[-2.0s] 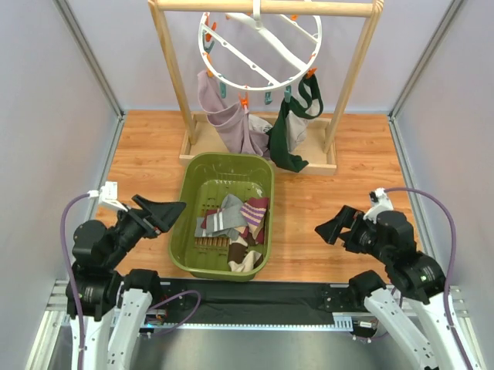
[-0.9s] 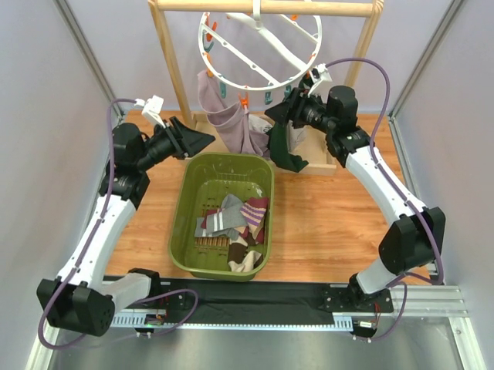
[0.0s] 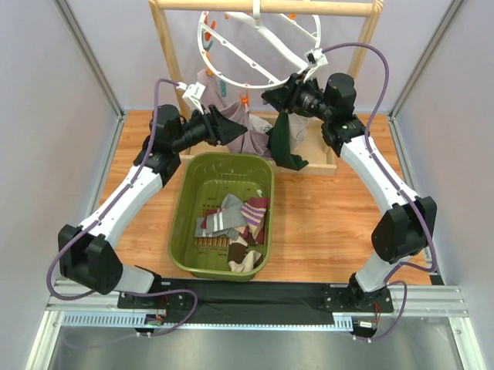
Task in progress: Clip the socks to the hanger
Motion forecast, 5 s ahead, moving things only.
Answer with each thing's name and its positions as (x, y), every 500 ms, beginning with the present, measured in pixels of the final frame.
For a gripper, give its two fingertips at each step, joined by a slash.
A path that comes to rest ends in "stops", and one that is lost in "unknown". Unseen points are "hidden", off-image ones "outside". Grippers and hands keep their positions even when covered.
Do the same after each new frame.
white round clip hanger: (259, 39) (259, 39) (259, 39) (259, 40) (259, 41) (259, 40) (259, 39) (258, 42) (257, 47) (256, 50) (255, 52)
robot's left gripper: (238, 127)/(247, 128) (242, 114)/(254, 118) (235, 118)/(246, 120) (236, 128)/(245, 129) (230, 135)/(239, 137) (228, 142)/(237, 144) (228, 144)/(237, 146) (234, 140)/(243, 144) (244, 112)/(253, 119) (246, 105)/(253, 114) (251, 100)/(257, 108)
robot's right gripper: (262, 94)/(269, 92) (257, 95)/(257, 95) (253, 94)/(263, 95) (255, 98)/(270, 98) (252, 117)/(269, 108) (253, 106)/(270, 102) (257, 94)/(271, 91) (261, 94)/(264, 93) (260, 93)/(263, 93) (256, 99)/(259, 100) (253, 99)/(256, 100)

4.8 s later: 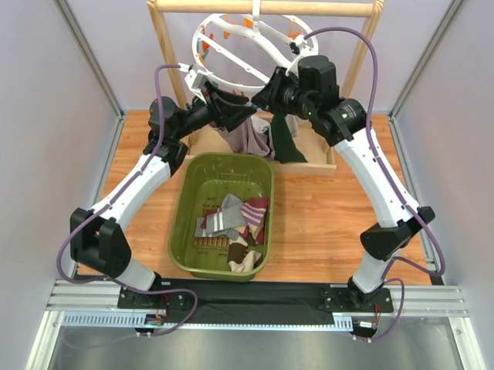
robot's left gripper: (248, 99)/(255, 108) (254, 101)/(259, 107) (258, 103)/(260, 106) (260, 102)/(261, 102) (261, 99)/(260, 98) (260, 97)/(259, 96) (259, 97)/(258, 96) (260, 100)/(259, 99) (259, 105)/(258, 105) (240, 96)/(247, 100) (249, 105)/(255, 108)
robot's right gripper: (254, 100)/(257, 101) (252, 99)/(255, 99) (253, 98)/(256, 99) (251, 97)/(267, 101) (254, 96)/(265, 100) (256, 86)/(263, 89) (254, 88)/(259, 90) (255, 92)/(259, 92) stops

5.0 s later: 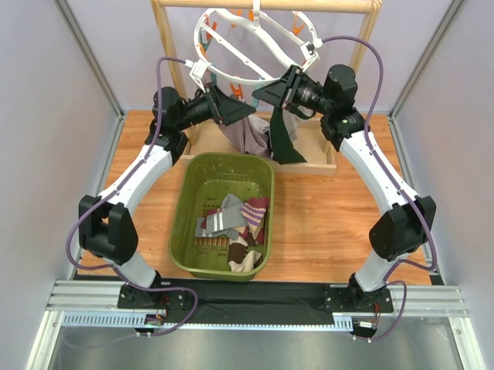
white round clip hanger: (256, 45) (256, 43) (255, 42) (253, 40) (253, 39) (253, 37) (252, 36) (253, 36) stops
robot's left gripper: (248, 106)/(255, 108) (248, 97)/(254, 102) (251, 97)/(257, 107) (257, 96)/(259, 104) (262, 99)/(263, 102) (263, 101)/(263, 101) (262, 98)/(262, 98) (255, 99)/(261, 110) (249, 95)/(258, 105) (245, 88)/(252, 84) (232, 92)/(240, 78)
robot's right gripper: (253, 93)/(255, 93) (255, 99)/(257, 96) (255, 99)/(257, 95) (253, 96)/(255, 93) (253, 94)/(254, 91) (252, 96)/(256, 88) (255, 95)/(258, 86) (257, 92)/(259, 87) (258, 93)/(266, 86) (267, 89)/(276, 85) (273, 94)/(281, 93)

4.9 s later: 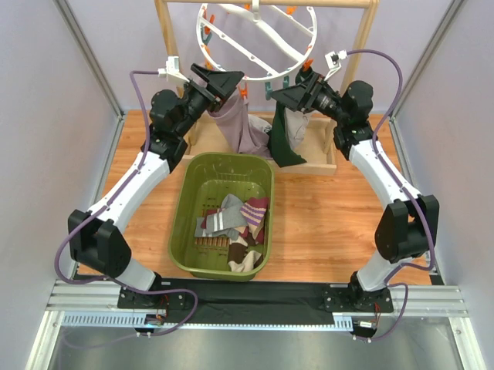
robot's left gripper: (234, 86)/(241, 73) (220, 89)/(230, 73) (231, 80)/(239, 66) (238, 71)/(241, 65) (239, 66)/(241, 61) (238, 63)/(240, 58) (236, 64)/(238, 60) (236, 64)/(238, 60) (231, 84)/(236, 78) (229, 87)/(241, 87) (257, 95)/(273, 109)
robot's right gripper: (272, 92)/(279, 92) (278, 102)/(287, 94) (278, 109)/(288, 102) (279, 105)/(285, 98) (278, 93)/(286, 88) (278, 79)/(290, 78) (297, 59)/(308, 71) (293, 57)/(298, 69) (291, 58)/(292, 62) (293, 55)/(293, 59) (294, 53)/(293, 57)

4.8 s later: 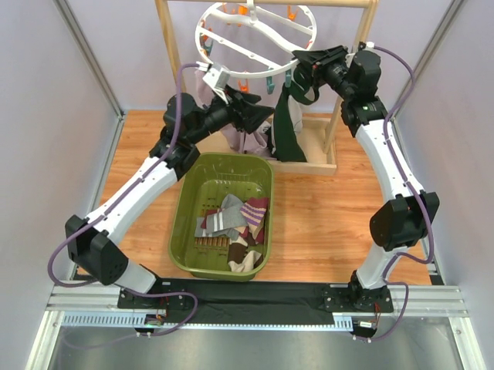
robot's left gripper: (260, 97)/(273, 107) (256, 95)/(273, 113) (252, 87)/(270, 105) (263, 79)/(276, 94) (268, 83)/(276, 92) (271, 85)/(274, 88) (270, 88)/(273, 91) (266, 88)/(268, 91) (261, 79)/(263, 83) (266, 89)/(267, 92) (269, 90)/(270, 92)
robot's right gripper: (294, 53)/(294, 56) (293, 51)/(293, 55) (293, 50)/(292, 54) (293, 50)/(292, 54) (292, 50)/(292, 54) (292, 50)/(291, 54) (288, 41)/(287, 57) (283, 67)/(291, 81) (277, 102)/(286, 96) (274, 96)/(279, 92) (273, 90)/(276, 83)

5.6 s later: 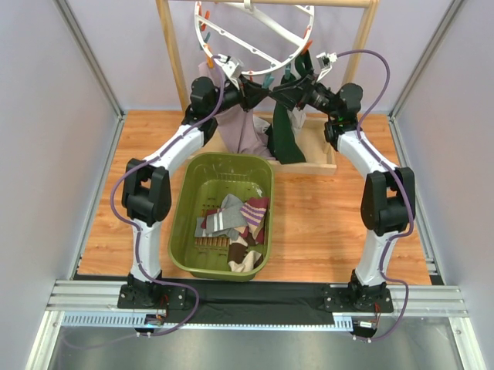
dark green and white garment: (290, 113) (290, 115) (290, 118) (290, 118) (290, 118) (290, 118) (291, 118) (288, 123) (286, 133) (284, 140) (282, 140)
robot's left gripper: (268, 88)/(270, 91) (265, 84)/(271, 91) (257, 104)/(264, 110) (233, 105)/(241, 112) (197, 125)/(207, 127) (177, 151)/(186, 151) (161, 161)/(172, 160) (207, 143)/(216, 145) (248, 125)/(260, 131) (245, 115)/(258, 117) (243, 103)/(257, 107)
robot's right gripper: (270, 92)/(274, 88) (275, 88)/(279, 83) (278, 92)/(283, 87) (283, 98)/(297, 93) (272, 135)/(292, 133) (281, 148)/(292, 147) (290, 131)/(290, 131) (297, 120)/(297, 120) (282, 137)/(282, 137) (295, 148)/(303, 146) (268, 131)/(288, 126)

